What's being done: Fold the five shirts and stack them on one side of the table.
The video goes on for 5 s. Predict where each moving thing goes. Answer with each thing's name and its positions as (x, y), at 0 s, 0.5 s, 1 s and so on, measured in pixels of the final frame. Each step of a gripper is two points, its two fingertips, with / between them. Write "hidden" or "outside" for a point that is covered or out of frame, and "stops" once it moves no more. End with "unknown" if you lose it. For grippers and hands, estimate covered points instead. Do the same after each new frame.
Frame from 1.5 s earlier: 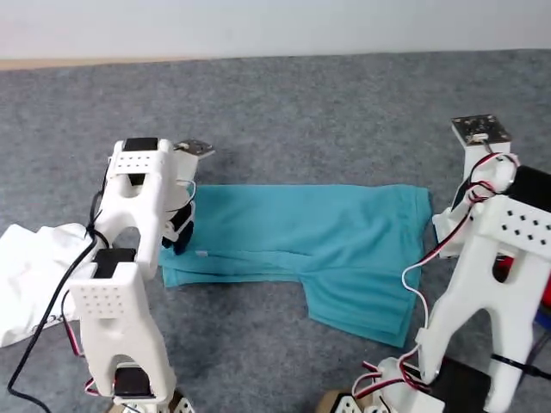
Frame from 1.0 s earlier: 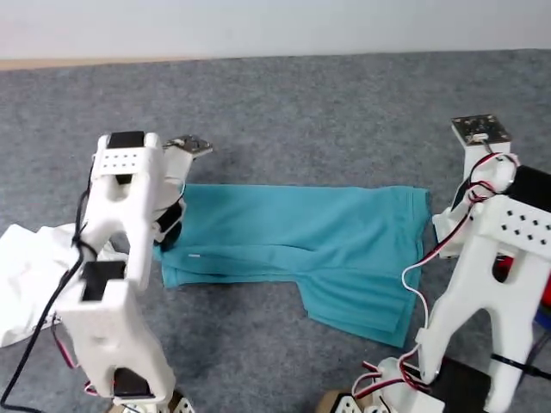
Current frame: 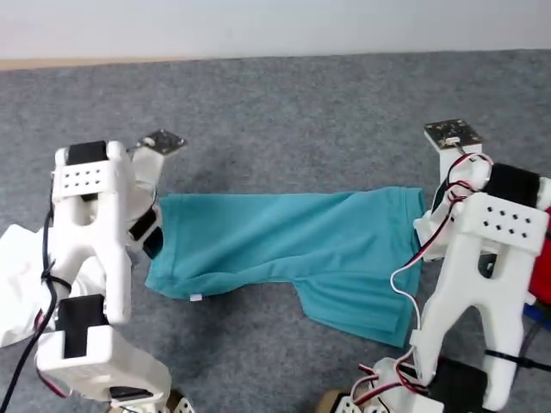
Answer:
left gripper: (152, 258)/(148, 255) (163, 235)/(159, 233) (175, 213)/(170, 210) (180, 191)/(175, 189) (168, 186)/(162, 185) (170, 220)/(164, 216) (173, 195)/(167, 193) (169, 209)/(163, 206) (164, 222)/(157, 219) (158, 230)/(152, 226) (184, 232)/(177, 228)
right gripper: (424, 245)/(430, 248) (420, 230)/(426, 232) (416, 214)/(422, 217) (414, 202)/(420, 205) (421, 204)/(427, 207) (421, 204)/(427, 207) (421, 204)/(427, 207) (421, 204)/(427, 207) (421, 204)/(427, 207) (422, 204)/(428, 207) (434, 204)/(441, 207)

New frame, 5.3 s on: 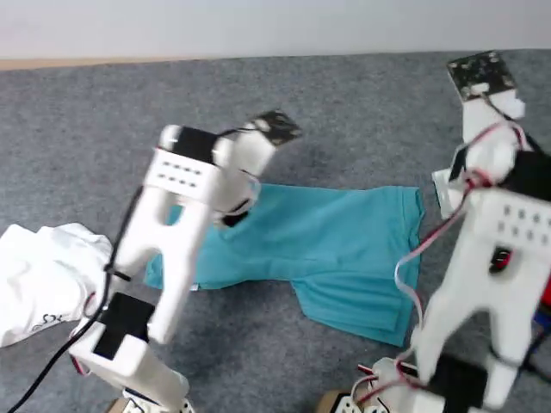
left gripper: (228, 227)/(220, 224) (283, 260)/(276, 254) (326, 295)/(322, 285) (343, 320)/(341, 306) (347, 330)/(347, 314) (350, 331)/(350, 317) (346, 321)/(346, 312) (349, 310)/(348, 305) (354, 298)/(353, 292) (351, 286)/(349, 281) (352, 296)/(351, 290)
right gripper: (453, 203)/(461, 206) (472, 220)/(484, 223) (484, 231)/(498, 235) stops

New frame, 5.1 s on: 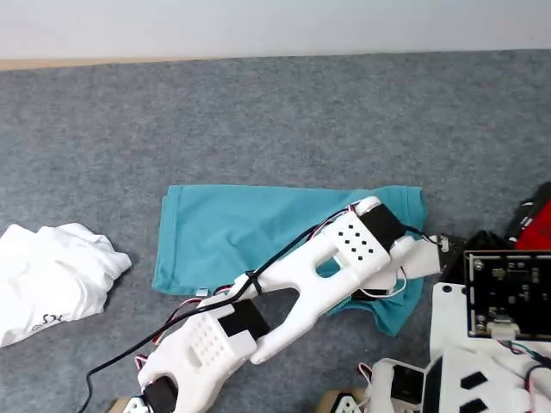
left gripper: (352, 299)/(351, 293) (352, 299)/(351, 293) (356, 314)/(354, 303) (356, 311)/(354, 301) (355, 302)/(353, 296) (349, 278)/(346, 273) (341, 250)/(338, 245) (332, 231)/(329, 227) (338, 223)/(332, 218) (354, 300)/(351, 292) (348, 335)/(348, 318)

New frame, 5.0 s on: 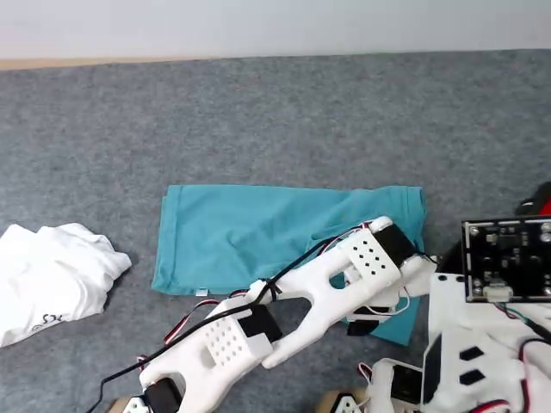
teal shirt: (301, 248) (300, 247) (298, 244) (290, 236) stops
left gripper: (348, 335)/(348, 318) (349, 318)/(349, 313) (361, 304)/(359, 299) (347, 259)/(344, 253) (342, 247)/(337, 240) (338, 243)/(331, 235) (333, 241)/(326, 234) (348, 254)/(343, 246) (362, 279)/(357, 271) (362, 257)/(357, 252) (347, 241)/(342, 236)

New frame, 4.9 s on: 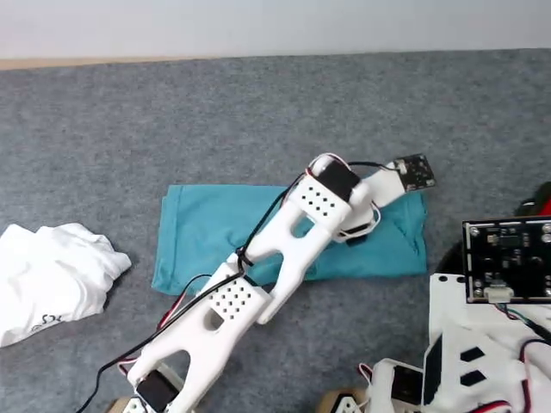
left gripper: (350, 244)/(344, 239) (338, 229)/(333, 223) (322, 216)/(317, 211) (330, 233)/(325, 228) (329, 236)/(323, 231) (323, 226)/(318, 221) (318, 211)/(313, 206) (313, 196)/(308, 191) (255, 190)/(247, 187) (197, 203)/(181, 200) (176, 230)/(149, 226)
right gripper: (476, 235)/(489, 237) (473, 234)/(486, 237) (469, 235)/(481, 237) (468, 235)/(480, 237) (468, 235)/(480, 237) (468, 235)/(480, 237) (468, 235)/(480, 237) (468, 235)/(480, 237) (464, 239)/(476, 241) stops

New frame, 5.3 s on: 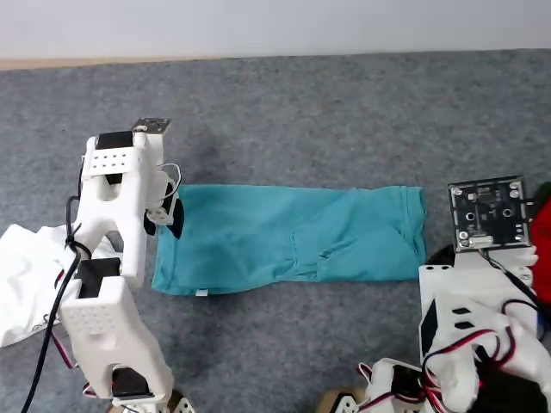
teal shirt: (289, 236) (289, 236) (290, 235) (291, 234) (274, 233) (264, 233) (293, 233) (310, 234) (321, 236) (322, 240) (324, 244)
left gripper: (178, 238)/(152, 234) (185, 239)/(152, 232) (183, 241)/(161, 235) (182, 242)/(170, 238) (160, 240)/(155, 237) (169, 224)/(163, 221) (254, 214)/(249, 211) (325, 232)/(318, 229) (334, 240)/(326, 237) (252, 232)/(242, 229) (170, 224)/(159, 221)
right gripper: (461, 242)/(474, 244) (461, 242)/(474, 244) (461, 242)/(474, 244) (461, 242)/(474, 244) (461, 242)/(474, 244) (461, 242)/(474, 244) (461, 242)/(474, 244) (461, 242)/(474, 244) (455, 243)/(467, 245) (438, 246)/(449, 248) (422, 249)/(432, 250)

